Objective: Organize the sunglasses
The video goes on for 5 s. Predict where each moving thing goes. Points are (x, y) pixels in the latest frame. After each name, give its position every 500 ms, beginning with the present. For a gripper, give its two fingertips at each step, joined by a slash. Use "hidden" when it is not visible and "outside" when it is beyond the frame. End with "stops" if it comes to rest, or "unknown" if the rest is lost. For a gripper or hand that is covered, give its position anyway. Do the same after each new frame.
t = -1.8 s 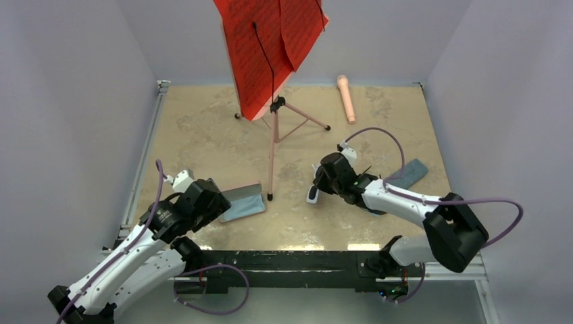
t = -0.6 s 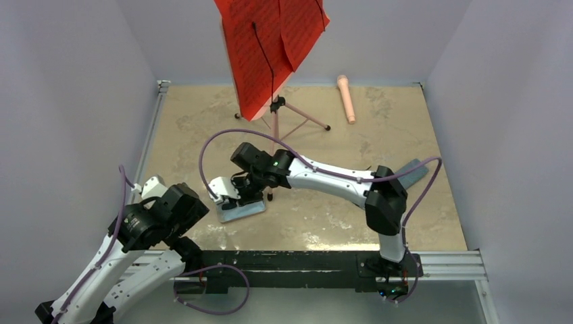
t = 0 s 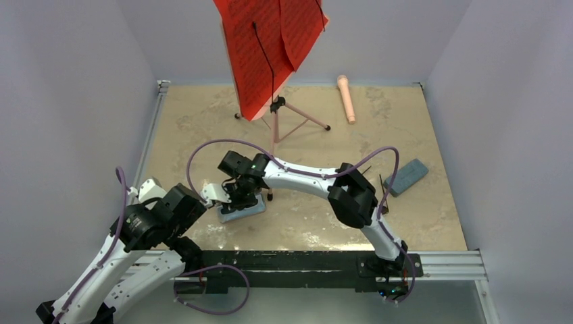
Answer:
robot's left gripper: (179, 229)/(201, 208) (178, 230)/(201, 208) (179, 228)/(201, 207) (180, 228)/(203, 207) (180, 227)/(203, 207) (181, 227)/(204, 206) (185, 226)/(208, 206) (193, 210)/(217, 192) (207, 182)/(224, 169) (226, 187)/(234, 182) (231, 200)/(237, 196)
robot's right gripper: (240, 207)/(239, 205) (239, 210)/(238, 208) (239, 211)/(238, 209) (235, 207)/(235, 205) (241, 208)/(240, 206) (241, 209)/(241, 205) (242, 212)/(240, 200) (247, 217)/(246, 204) (263, 228)/(266, 218) (253, 227)/(258, 223) (251, 222)/(255, 220)

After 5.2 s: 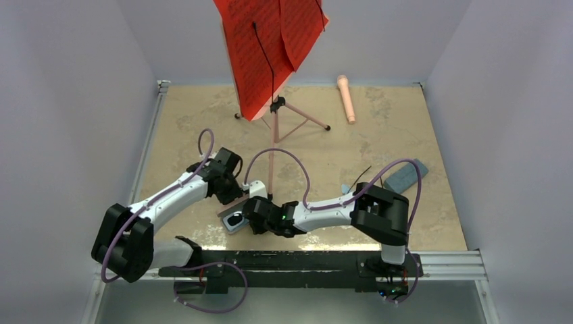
white-framed sunglasses: (243, 216) (244, 217) (246, 223) (248, 226) (246, 222) (244, 221) (244, 220) (245, 221) (246, 223) stops
robot's left gripper: (235, 201)/(240, 198) (236, 206)/(240, 203) (240, 210)/(244, 207) (232, 210)/(240, 205) (227, 210)/(235, 206) (222, 202)/(231, 197) (230, 199)/(238, 195) (238, 205)/(242, 202) (242, 206)/(246, 204) (230, 208)/(237, 203) (222, 210)/(231, 205)
robot's right gripper: (252, 222)/(256, 220) (252, 223)/(256, 222) (254, 229)/(259, 228) (253, 230)/(257, 229) (252, 229)/(256, 227) (251, 226)/(255, 224) (252, 225)/(256, 224) (254, 226)/(258, 224) (255, 227)/(259, 225) (258, 226)/(269, 221) (261, 224)/(273, 224)

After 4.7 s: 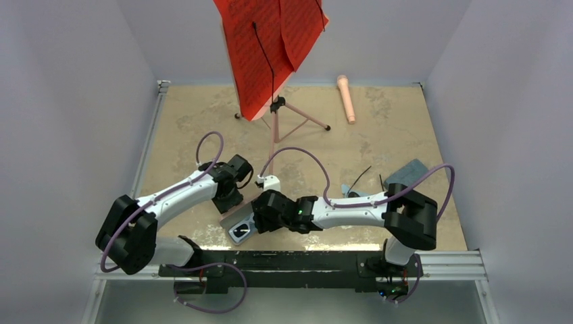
white-framed sunglasses: (249, 226) (248, 224) (248, 224) (253, 226) (259, 229) (262, 230) (265, 232) (269, 233) (272, 233) (274, 234) hidden
pink glasses case: (245, 221) (245, 220) (245, 222) (250, 224) (257, 229) (259, 230) (262, 231) (264, 231) stops
robot's left gripper: (226, 210)/(234, 205) (224, 212)/(232, 207) (229, 215)/(237, 210) (226, 217)/(234, 212) (234, 224)/(241, 220) (234, 226)/(241, 222) (240, 226)/(245, 223) (251, 229)/(255, 226) (252, 231)/(256, 228) (254, 231)/(261, 228) (255, 232)/(265, 227)
robot's right gripper: (256, 224)/(268, 219) (263, 224)/(276, 225) (264, 218)/(270, 219) (268, 214)/(271, 213) (266, 211)/(268, 211) (266, 215)/(269, 214) (268, 215)/(268, 215) (270, 215)/(271, 215) (273, 217)/(276, 216) stops

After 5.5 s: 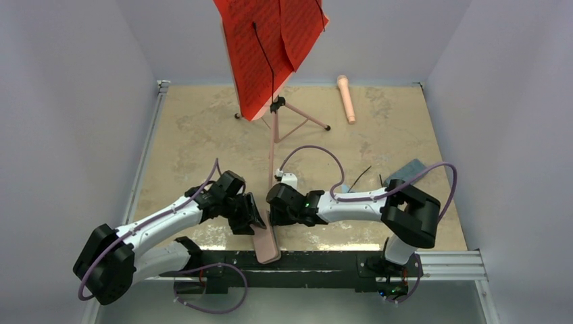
pink glasses case: (264, 235) (269, 235) (272, 235) (273, 236) (274, 236) (268, 233) (236, 213) (206, 184) (206, 184) hidden hidden
robot's left gripper: (254, 232)/(265, 227) (257, 231)/(268, 226) (256, 230)/(269, 226) (249, 228)/(274, 220) (259, 233)/(285, 227) (263, 236)/(283, 232) (222, 216)/(240, 203) (197, 189)/(210, 175) (197, 182)/(214, 163) (223, 202)/(240, 185) (223, 207)/(241, 190)
robot's right gripper: (269, 220)/(277, 219) (276, 220)/(286, 220) (279, 210)/(292, 210) (300, 206)/(317, 209) (316, 207)/(333, 213) (319, 208)/(336, 214) (331, 200)/(350, 209) (350, 161)/(372, 172) (365, 143)/(388, 154) (401, 165)/(420, 183) (398, 170)/(414, 184)

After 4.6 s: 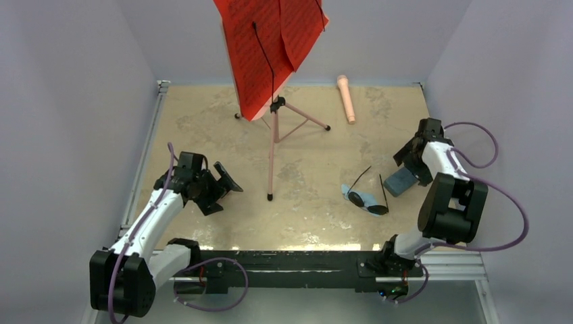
grey case with green lining: (406, 177) (406, 174) (387, 167) (318, 179) (295, 201) (294, 199) (293, 204) (293, 208) (290, 213) (288, 217) (292, 209)
robot's left gripper: (223, 207)/(241, 190) (223, 207)/(241, 190) (241, 197)/(255, 186) (289, 200)/(296, 200) (296, 191)/(301, 193) (295, 194)/(296, 198) (294, 198)/(293, 205) (290, 204)/(284, 218) (289, 208)/(280, 227) (281, 215)/(273, 237) (282, 205)/(280, 223)
robot's right gripper: (401, 165)/(420, 183) (400, 171)/(412, 182) (398, 145)/(413, 157) (311, 186)/(317, 182) (294, 205)/(295, 197) (294, 202)/(296, 194) (295, 206)/(296, 198) (300, 203)/(296, 197) (302, 202)/(297, 199) (306, 199)/(306, 199) (310, 191)/(311, 179)

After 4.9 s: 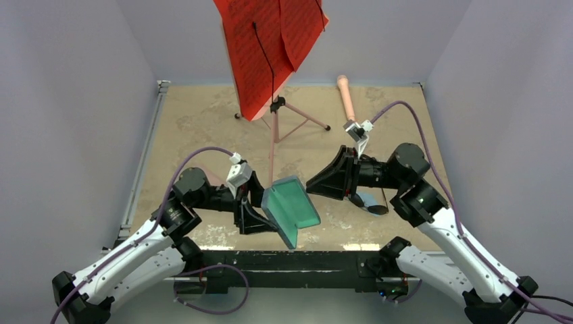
grey case with green lining: (291, 209) (295, 205) (304, 197) (324, 182) (320, 178) stops
dark aviator sunglasses: (368, 196) (368, 196) (368, 196) (368, 196) (368, 196) (368, 196) (368, 196) (368, 196) (366, 193) (380, 173) (375, 170)
light blue cloth: (362, 199) (362, 199) (362, 199) (362, 199) (362, 199) (362, 199) (362, 199) (362, 199) (362, 198) (371, 193) (373, 192)
robot's left gripper: (281, 208)/(278, 227) (286, 205)/(284, 220) (280, 201)/(282, 220) (240, 204)/(261, 204) (232, 206)/(255, 204) stops
robot's right gripper: (307, 188)/(307, 184) (306, 193)/(314, 178) (309, 196)/(310, 193) (335, 171)/(338, 169) (330, 169)/(332, 166) (318, 172)/(330, 160) (364, 165)/(386, 169) (377, 201)/(395, 212) (379, 210)/(380, 211) (394, 188)/(394, 188) (392, 180)/(396, 184)

